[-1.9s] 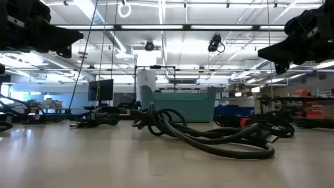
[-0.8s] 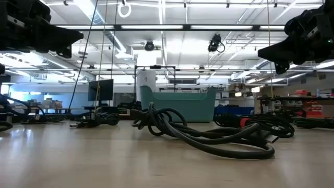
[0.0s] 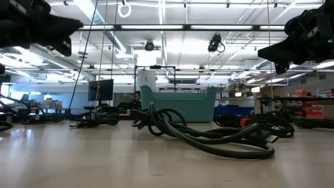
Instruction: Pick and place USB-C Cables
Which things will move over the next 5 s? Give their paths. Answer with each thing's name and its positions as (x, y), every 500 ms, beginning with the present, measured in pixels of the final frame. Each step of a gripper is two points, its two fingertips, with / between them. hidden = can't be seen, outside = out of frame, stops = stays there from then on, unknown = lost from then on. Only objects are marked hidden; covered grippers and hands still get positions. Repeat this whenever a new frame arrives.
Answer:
bundled black cable: (95, 120) (95, 120) (95, 120) (106, 116) (151, 93) (180, 84) (183, 91) hidden hidden hidden hidden
small black cable bundle: (79, 117) (79, 117) (79, 117) (79, 117) (79, 117) (79, 117) (79, 117) (79, 117) (80, 117) (81, 117) (88, 109)
robot's left gripper: (81, 22)/(80, 21) (98, 62)/(97, 62) (105, 110)/(115, 109) (124, 120)/(124, 120) (186, 55)/(186, 54) (195, 93)/(196, 93) (191, 83)/(198, 77) (113, 61)/(119, 64) (83, 99)/(94, 104) (82, 114)/(89, 116) (91, 115)/(92, 115)

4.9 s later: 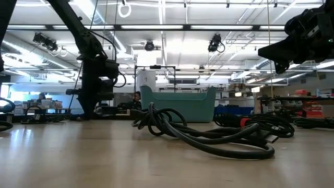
small black cable bundle: (81, 117) (112, 78) (174, 69) (165, 96) hidden hidden hidden hidden hidden hidden hidden
black cable with red strap: (254, 125) (254, 125) (254, 125) (254, 125) (254, 125) (254, 125) (254, 125) (254, 125) (254, 125) (250, 124) (240, 121)
robot's left gripper: (90, 117)/(91, 117) (121, 72)/(122, 72) (173, 70)/(174, 70) (160, 94)/(159, 95) (148, 73)/(148, 78) (122, 55)/(125, 57) (111, 77)/(114, 78) (169, 85)/(169, 82) (241, 97)/(233, 102) (249, 117)/(243, 124) (236, 129)/(233, 132)

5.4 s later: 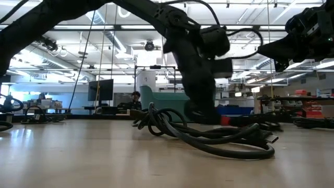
black cable with red strap: (233, 120) (209, 86) (185, 68) (180, 85) (177, 95) hidden hidden hidden hidden hidden hidden
loosely knotted black cable: (204, 132) (204, 132) (204, 132) (204, 132) (204, 132) (204, 132) (204, 132) (204, 132) (203, 132) (199, 131) (192, 122)
robot's left gripper: (214, 121)/(214, 121) (203, 65)/(203, 64) (179, 70)/(181, 70) (175, 87)/(177, 86) (172, 100)/(175, 100) (172, 100)/(182, 98) (171, 49)/(178, 45) (155, 43)/(141, 35) (192, 78)/(167, 88) (189, 122)/(166, 134) (173, 133)/(170, 134)
robot's right gripper: (258, 50)/(257, 51) (258, 48)/(257, 50) (257, 48)/(257, 49) (257, 47)/(257, 49) (257, 46)/(257, 48) (257, 45)/(256, 46) stops

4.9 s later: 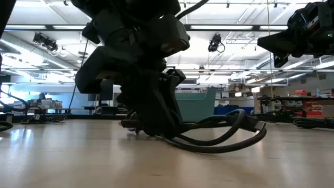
loosely knotted black cable: (193, 129) (187, 94) (181, 58) (171, 79) (161, 94) (160, 97) (161, 97) (163, 98) (164, 99) (166, 100) (168, 101)
robot's left gripper: (175, 133)/(169, 135) (194, 76)/(195, 75) (182, 59)/(183, 58) (169, 83)/(171, 82) (160, 89)/(165, 88) (164, 64)/(174, 62) (161, 79)/(164, 79) (163, 102)/(164, 102) (174, 64)/(175, 64) (172, 97)/(172, 97) (172, 97)/(173, 97)

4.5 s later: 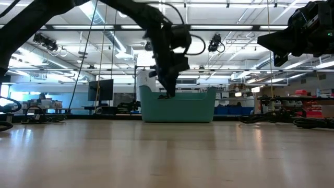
loosely knotted black cable: (166, 100) (168, 101) (171, 101) stops
bundled black cable: (316, 123) (316, 123) (316, 123) (316, 123) (316, 123) (316, 123) (316, 123) (310, 118) (294, 106) (208, 73) hidden
robot's left gripper: (172, 97)/(172, 97) (172, 97)/(173, 97) (188, 57)/(188, 57) (183, 37)/(183, 37) (144, 40)/(144, 40) (143, 42)/(143, 42) (143, 45)/(143, 44) (142, 47)/(142, 47) stops
robot's right gripper: (257, 41)/(256, 42) (257, 41)/(256, 42) (257, 41)/(256, 42) (257, 39)/(256, 40) (263, 8)/(262, 10) (262, 38)/(262, 38) (322, 91)/(328, 93) (325, 123)/outside (310, 121)/(314, 121) (182, 48)/(185, 51) (188, 90)/(191, 91)

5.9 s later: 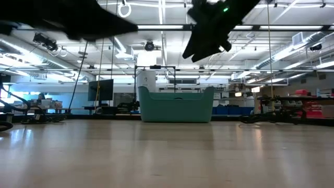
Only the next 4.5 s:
coiled black cable: hidden hidden hidden hidden hidden (79, 62) (166, 66) (157, 84) hidden hidden
robot's left gripper: (135, 27)/(135, 26) outside outside outside outside (132, 50)/(135, 46) (166, 66)/(168, 65) (156, 85)/(161, 84) (148, 71)/(157, 67) (128, 44)/(133, 42)
robot's right gripper: (185, 58)/(193, 61) (228, 73)/(231, 77) (237, 82)/(241, 84) (235, 84)/(240, 85) (238, 83)/(241, 84) (263, 72)/(261, 73) (263, 71)/(261, 73) (263, 72)/(262, 75) stops

